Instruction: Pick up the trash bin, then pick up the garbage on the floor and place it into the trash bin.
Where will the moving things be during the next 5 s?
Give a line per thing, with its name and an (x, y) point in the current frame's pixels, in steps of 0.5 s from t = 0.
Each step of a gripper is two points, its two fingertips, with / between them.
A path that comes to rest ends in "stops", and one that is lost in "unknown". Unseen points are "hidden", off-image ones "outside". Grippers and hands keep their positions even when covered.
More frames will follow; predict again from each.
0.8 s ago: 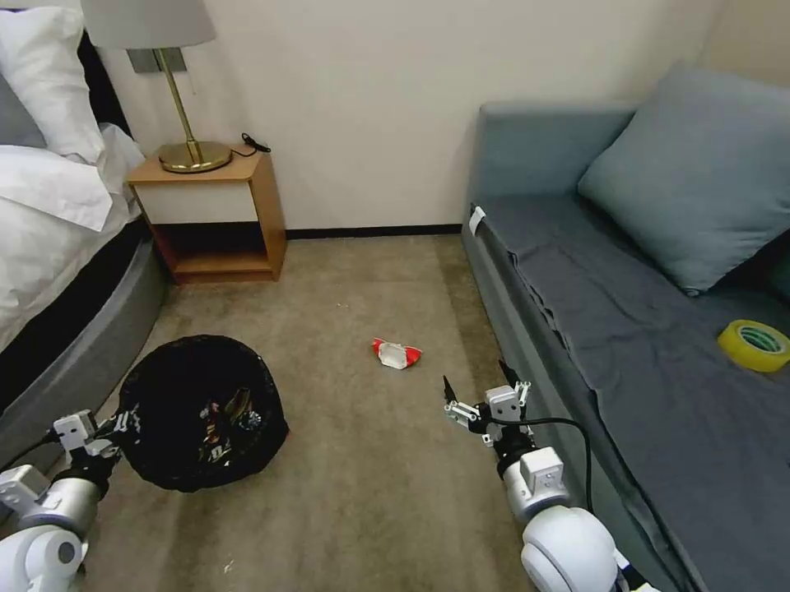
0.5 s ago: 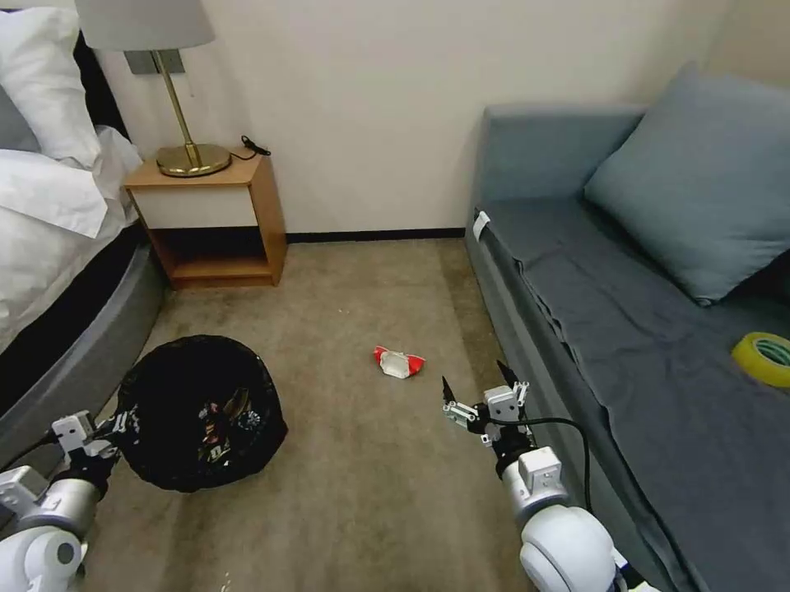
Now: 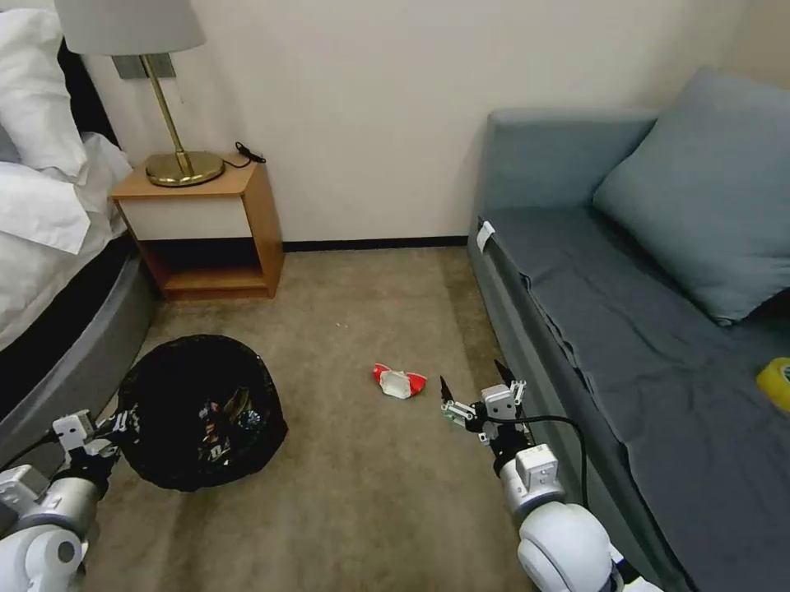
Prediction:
trash bin with black liner: (202, 413) (201, 412) (205, 412) (213, 415) (211, 419) (210, 421) (210, 420) (211, 422) (213, 425) (223, 427) (239, 430)
crumpled red and white wrapper: (399, 381) (400, 414) (402, 441) (402, 444) (402, 444) (402, 444) (402, 444) (397, 445) (390, 445) (371, 358) (281, 306)
robot's left gripper: (137, 398)/(140, 397) (137, 398)/(139, 397) (139, 395)/(142, 394) (153, 392)/(156, 391) (148, 399)/(151, 398) (153, 394)/(156, 394) (152, 395)/(155, 395) (152, 398)/(155, 397) (153, 401)/(156, 401) (163, 405)/(166, 404) (182, 411)/(184, 410)
robot's right gripper: (498, 365)/(444, 381) (493, 366)/(439, 383) (477, 369)/(428, 391) (417, 366)/(382, 397) (398, 391)/(376, 426) (410, 419)/(390, 452) (412, 426)/(392, 458) (407, 442)/(395, 460) (397, 450)/(396, 451) (383, 367)/(383, 367) (289, 311)/(289, 311)

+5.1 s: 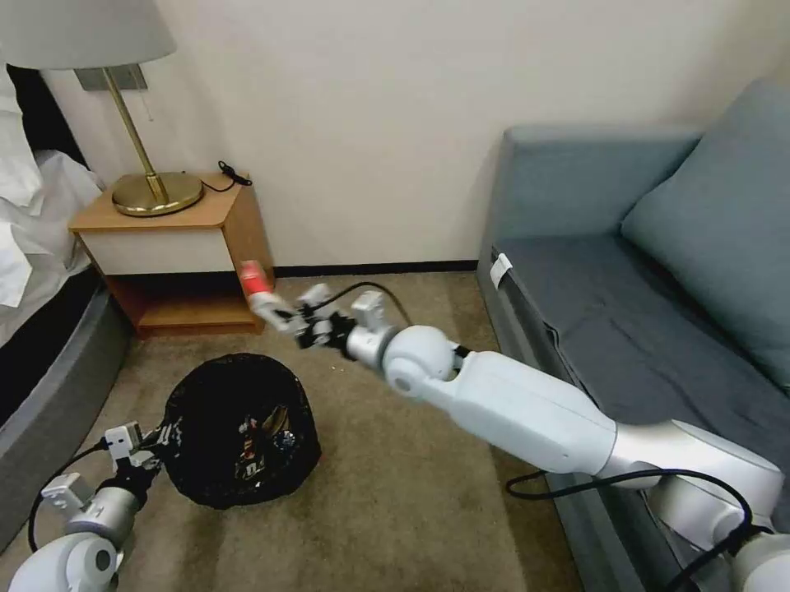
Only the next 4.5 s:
trash bin with black liner: (241, 430) (248, 429) (250, 432) (254, 435) (257, 438) stops
crumpled red and white wrapper: (268, 300) (217, 394) (223, 422) (236, 437) (247, 453) (258, 469) (258, 469) (255, 466) hidden hidden
robot's left gripper: (182, 411)/(185, 410) (190, 411)/(193, 410) (195, 414)/(197, 413) (202, 418)/(205, 418) (197, 435)/(198, 434) (199, 437)/(214, 432) (189, 412)/(228, 416) (197, 388)/(248, 387) (242, 403)/(297, 400) (238, 417)/(293, 409)
robot's right gripper: (279, 313)/(279, 313) (221, 411)/(221, 411) (243, 432)/(242, 434) (264, 418)/(244, 447) (323, 357)/(287, 399) (392, 374)/(353, 410) (414, 377)/(372, 407) (463, 373)/(415, 397) (526, 364)/(466, 380) (565, 367)/(496, 371)

